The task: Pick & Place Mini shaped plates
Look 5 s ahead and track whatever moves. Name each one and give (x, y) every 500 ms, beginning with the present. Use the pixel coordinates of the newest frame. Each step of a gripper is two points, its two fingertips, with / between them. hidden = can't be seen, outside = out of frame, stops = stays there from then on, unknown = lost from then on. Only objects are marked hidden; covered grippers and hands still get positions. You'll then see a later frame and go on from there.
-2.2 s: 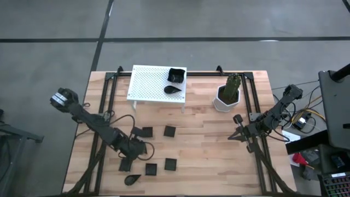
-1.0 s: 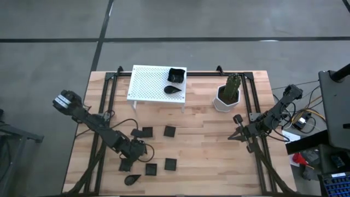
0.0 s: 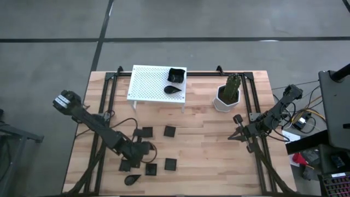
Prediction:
black teardrop plate: (141, 148) (153, 126) (163, 104) (168, 90) (170, 89) stops
robot's left gripper: (149, 151)/(149, 151) (161, 133)/(161, 133) (167, 104)/(167, 104) (169, 90)/(169, 90) (171, 89)/(171, 89) (173, 91)/(173, 91) (172, 90)/(172, 90) (172, 90)/(172, 92) (170, 87)/(171, 90) (165, 86)/(167, 89) (166, 89)/(167, 92)

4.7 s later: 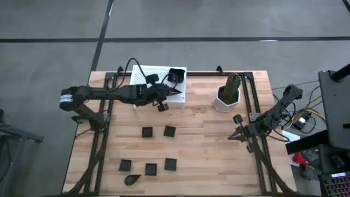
robot's left gripper: (166, 87)/(167, 90) (165, 90)/(166, 93) (166, 89)/(167, 92) (166, 88)/(167, 91) (166, 89)/(167, 92) (165, 88)/(166, 91) (154, 107)/(155, 110) (145, 142)/(146, 145) (143, 169)/(143, 172) (135, 186)/(136, 190) (134, 189)/(134, 192)

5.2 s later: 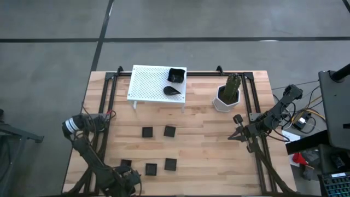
black teardrop plate: (132, 179) (132, 179) (132, 179) (132, 179) (132, 179) (131, 177) (138, 159) (151, 132) (165, 105) (171, 94) (170, 90)
robot's left gripper: (133, 188)/(134, 192) (133, 185)/(134, 188) (133, 184)/(134, 187) (134, 183)/(135, 186) (134, 184)/(134, 185) (132, 186)/(132, 186) (137, 170)/(137, 170) (158, 135)/(158, 135) (166, 107)/(166, 107) (172, 96)/(172, 96) (170, 93)/(170, 93)

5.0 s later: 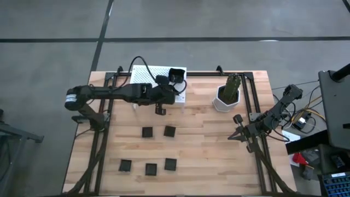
robot's left gripper: (170, 93)/(170, 93) (170, 92)/(170, 92) (170, 92)/(170, 92) (169, 92)/(169, 92) (169, 90)/(169, 93) (165, 85)/(166, 90) (164, 85)/(164, 90) (159, 94)/(160, 98) (154, 117)/(155, 122) (150, 130)/(150, 134) (150, 135)/(150, 139)

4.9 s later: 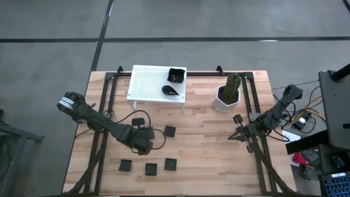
black square plate: (147, 132) (147, 132) (147, 132) (147, 132) (147, 132) (148, 132) (148, 130) (149, 128) (148, 112) (146, 96) (145, 82)
robot's left gripper: (149, 134)/(150, 138) (148, 136)/(148, 140) (148, 135)/(148, 139) (148, 135)/(148, 139) (148, 136)/(148, 139) (149, 137)/(149, 138) (150, 138)/(150, 138) (150, 132)/(150, 132) (148, 113)/(148, 113) (144, 92)/(144, 92) (147, 87)/(147, 87)

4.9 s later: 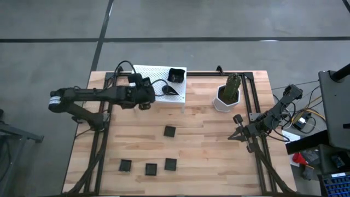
robot's left gripper: (146, 86)/(146, 86) (146, 85)/(146, 85) (144, 85)/(144, 85) (147, 85)/(147, 85) (148, 85)/(148, 87) (150, 88)/(151, 91) (164, 114)/(165, 118) (169, 130)/(169, 134) (170, 135)/(170, 139) stops

